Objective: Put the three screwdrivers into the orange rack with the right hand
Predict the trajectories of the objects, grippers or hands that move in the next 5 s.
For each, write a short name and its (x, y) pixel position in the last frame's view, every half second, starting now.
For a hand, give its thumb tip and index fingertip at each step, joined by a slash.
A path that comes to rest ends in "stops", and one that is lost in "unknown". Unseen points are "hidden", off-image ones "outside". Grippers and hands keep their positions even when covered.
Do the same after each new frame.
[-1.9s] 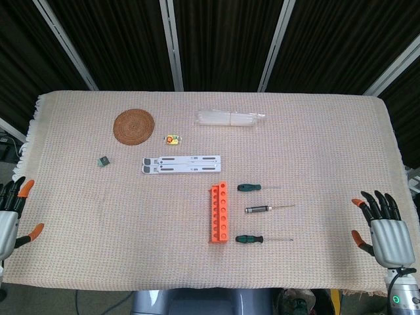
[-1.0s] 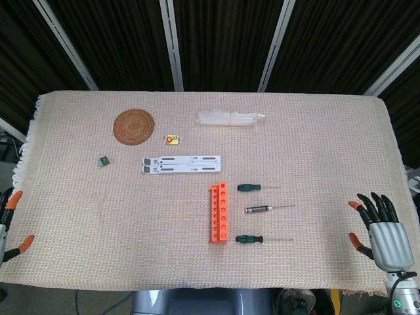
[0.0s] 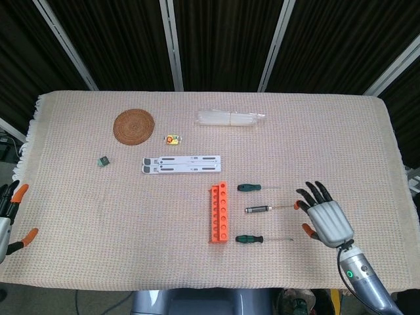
green and black screwdriver: (259, 239) (259, 239) (259, 239) (259, 239) (259, 239) (259, 238) (256, 234) (249, 228) (237, 216) (223, 214) (223, 214)
left robot hand: (37, 229)/(28, 185) (35, 224)/(26, 180) (34, 224)/(24, 180) (33, 223)/(23, 179) (32, 223)/(21, 179) (32, 223)/(21, 179) (36, 224)/(26, 180) (43, 226)/(36, 182) (47, 229)/(42, 185) stops
right robot hand: (303, 224)/(295, 207) (287, 236)/(276, 220) (269, 238)/(261, 225) (256, 240)/(250, 228) (250, 242)/(243, 230) (249, 242)/(244, 233) (251, 241)/(246, 233) (246, 232)/(241, 222) (235, 221)/(232, 210) (223, 219)/(220, 207) (223, 219)/(220, 207)

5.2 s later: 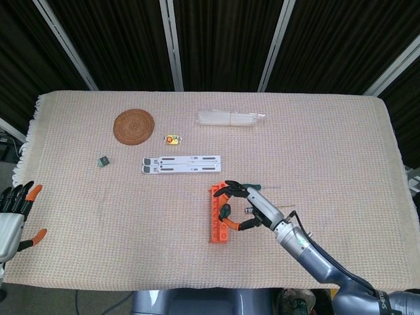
green and black screwdriver: (224, 214) (227, 213) (228, 213) (229, 212) (232, 212) (231, 214) (228, 222) (226, 225) (225, 226) (222, 226) (222, 226)
right robot hand: (223, 219)/(220, 207) (226, 217)/(223, 206) (227, 217)/(225, 205) (229, 217)/(227, 206) (232, 216)/(229, 206) (231, 218)/(227, 208) (228, 226)/(223, 216) (226, 230)/(222, 220) (230, 230)/(224, 212) (244, 225)/(233, 188) (263, 207)/(255, 190)

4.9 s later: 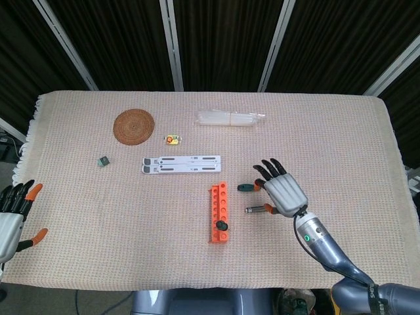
silver and black screwdriver: (264, 209) (264, 209) (264, 209) (264, 209) (263, 207) (260, 204) (250, 205) (235, 204) (234, 200) (232, 198) (228, 198)
right robot hand: (264, 206)/(256, 189) (259, 209)/(252, 194) (255, 212)/(249, 200) (254, 212)/(249, 202) (254, 212)/(250, 204) (254, 211)/(249, 204) (247, 210)/(244, 202) (235, 209)/(234, 198) (234, 203)/(234, 192) (232, 201)/(232, 190) (229, 202)/(227, 190)

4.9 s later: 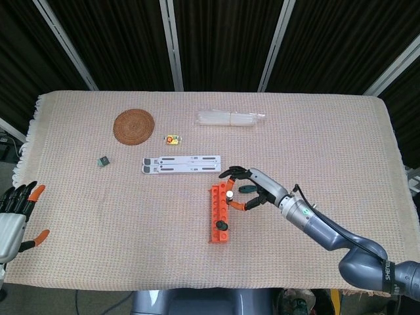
silver and black screwdriver: (228, 198) (226, 198) (224, 199) (224, 200) (225, 203) stops
right robot hand: (229, 202)/(228, 190) (226, 202)/(225, 190) (224, 203)/(222, 191) (224, 203)/(223, 192) (225, 206)/(223, 195) (225, 211)/(223, 201) (224, 213)/(220, 200) (227, 204)/(221, 188) (243, 192)/(237, 180) (253, 188)/(245, 175) (251, 190)/(243, 176)

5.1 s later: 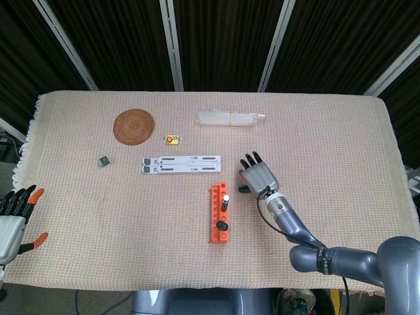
teal-handled screwdriver: (255, 188) (254, 188) (253, 187) (249, 186) (240, 185) (230, 177) (228, 167) (221, 168) (221, 169) (222, 175) (223, 182)
left robot hand: (47, 233)/(43, 189) (47, 234)/(43, 190) (47, 234)/(42, 190) (47, 234)/(43, 190) (49, 234)/(46, 190) (52, 234)/(50, 190) (55, 234)/(54, 189) (53, 234)/(52, 190) stops
right robot hand: (251, 190)/(242, 177) (251, 192)/(247, 181) (250, 192)/(246, 183) (248, 191)/(244, 182) (240, 189)/(237, 180) (232, 181)/(231, 170) (230, 171)/(229, 159) (223, 172)/(222, 161) (222, 173)/(221, 163) (222, 179)/(222, 168) (224, 186)/(222, 175)

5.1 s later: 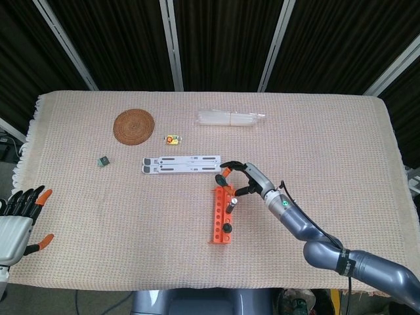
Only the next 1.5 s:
right robot hand: (224, 187)/(222, 177) (220, 193)/(215, 178) (225, 180)/(220, 162) (262, 171)/(256, 149)

